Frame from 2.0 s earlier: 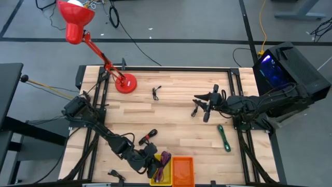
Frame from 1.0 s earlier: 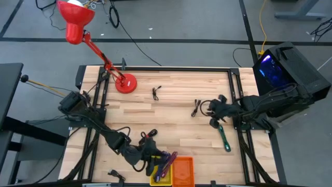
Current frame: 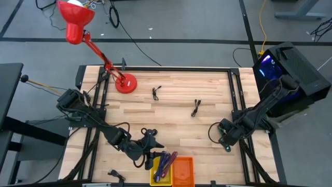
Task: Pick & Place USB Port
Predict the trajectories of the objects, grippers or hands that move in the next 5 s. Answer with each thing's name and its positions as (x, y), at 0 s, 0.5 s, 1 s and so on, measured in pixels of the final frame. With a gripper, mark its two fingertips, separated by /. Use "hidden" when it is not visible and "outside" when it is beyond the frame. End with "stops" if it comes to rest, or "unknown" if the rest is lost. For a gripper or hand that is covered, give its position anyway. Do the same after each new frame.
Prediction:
green coiled cable: (224, 138) (223, 139) (218, 133) (200, 115) (189, 116) (183, 118) (180, 119) (176, 126) (162, 148) (160, 162) (161, 166)
robot's left gripper: (164, 147)/(165, 153) (164, 147)/(165, 153) (165, 145)/(166, 151) (174, 137)/(175, 144) (182, 117)/(183, 124) (184, 117)/(183, 124) (184, 118)/(184, 119) (181, 122)/(181, 123) (165, 148)/(165, 148) (164, 158)/(164, 159) (165, 164)/(165, 165)
robot's right gripper: (224, 139)/(226, 137) (222, 141)/(224, 139) (218, 135)/(219, 135) (200, 116)/(200, 115) (186, 121)/(187, 121) (182, 120)/(182, 120) (181, 121)/(181, 121) (183, 120)/(184, 116) (196, 104)/(198, 100) stops

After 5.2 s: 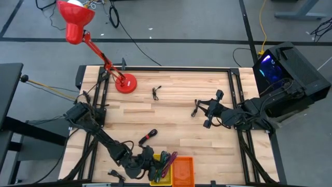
robot's left gripper: (165, 165)/(165, 165) (165, 166)/(165, 167) (164, 165)/(165, 168) (165, 163)/(167, 168) (147, 151)/(149, 156) (119, 172)/(121, 178) (112, 174)/(113, 180) (116, 172)/(117, 178) (119, 172)/(120, 178) (119, 175)/(120, 181) (121, 174)/(121, 175)

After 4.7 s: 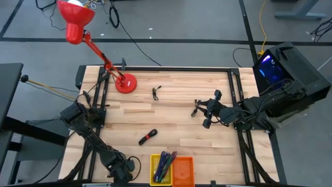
small black USB cable: (115, 176) hidden hidden (170, 125) (181, 115) (189, 110) (191, 111) (191, 111) (192, 111) (192, 109) (190, 114)
robot's left gripper: (118, 175)/(118, 181) (129, 170)/(129, 171) (136, 142)/(136, 142) (156, 119)/(156, 120) (182, 113)/(182, 114) (189, 106)/(189, 108) (190, 108)/(190, 109) (190, 108)/(190, 109) (191, 108)/(191, 109) (191, 108)/(192, 109) (185, 100)/(187, 106)
robot's right gripper: (196, 106)/(197, 103) (196, 106)/(197, 103) (196, 106)/(197, 103) (190, 112)/(191, 109) (184, 117)/(185, 113) (193, 111)/(194, 107) (193, 114)/(194, 110) (193, 116)/(194, 112) (194, 114)/(195, 110) (194, 108)/(194, 108) (194, 108)/(194, 108)

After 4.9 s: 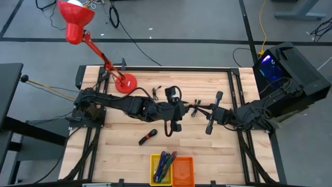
small black USB cable: (190, 106) (191, 143) (190, 170) (187, 175) (186, 173) (184, 169) (182, 165) stops
black cable with red strap: (148, 137) (148, 137) (148, 137) (148, 137) (148, 137) hidden hidden hidden (148, 137) (147, 128) (150, 114)
robot's left gripper: (188, 102)/(189, 108) (171, 86)/(174, 92) (168, 84)/(170, 91) (168, 85)/(170, 91) (167, 85)/(169, 91) (158, 95)/(160, 101) (143, 123)/(144, 128) (144, 137)/(145, 142) (144, 137)/(146, 142) (144, 132)/(145, 133) (149, 110)/(150, 111)
robot's right gripper: (194, 107)/(194, 107) (194, 134)/(194, 134) (191, 167)/(191, 167) (188, 172)/(188, 172) (189, 174)/(188, 170) (186, 167)/(185, 162) (186, 165)/(186, 160) (186, 165)/(186, 160) (186, 163)/(186, 159) (186, 148)/(187, 143) (181, 129)/(182, 125)

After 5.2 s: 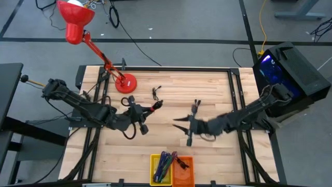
black cable with red strap: (153, 109) (158, 110) (163, 111) (165, 109) (170, 105) (184, 131) (185, 163) (185, 171) (184, 172) (175, 173) (169, 172)
robot's left gripper: (154, 108)/(154, 109) (159, 109)/(159, 110) (165, 111)/(165, 112) (167, 110)/(167, 111) (167, 108)/(168, 112) (156, 94)/(158, 97) stops
robot's right gripper: (173, 125)/(174, 120) (167, 114)/(167, 108) (168, 113)/(167, 106) (168, 108)/(168, 106) (170, 104)/(170, 103) (185, 128)/(184, 127) (185, 161)/(185, 160) (184, 172)/(184, 172) (184, 174)/(184, 171) (184, 175)/(183, 168) (184, 171)/(184, 167)

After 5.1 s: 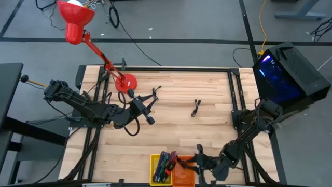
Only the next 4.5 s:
robot's left gripper: (155, 94)/(157, 98) (156, 96)/(158, 99) (156, 96)/(158, 99) (156, 96)/(158, 99) (156, 96)/(158, 99) (157, 97)/(159, 100) (157, 97)/(159, 100) (159, 104)/(160, 108) stops
robot's right gripper: (184, 167)/(184, 163) (178, 164)/(178, 159) (176, 168)/(176, 163) (175, 165)/(175, 160) (174, 166)/(174, 161) (172, 167)/(172, 162) (172, 164)/(172, 164) (173, 168)/(173, 167) (171, 166)/(171, 161) (170, 167)/(169, 161)

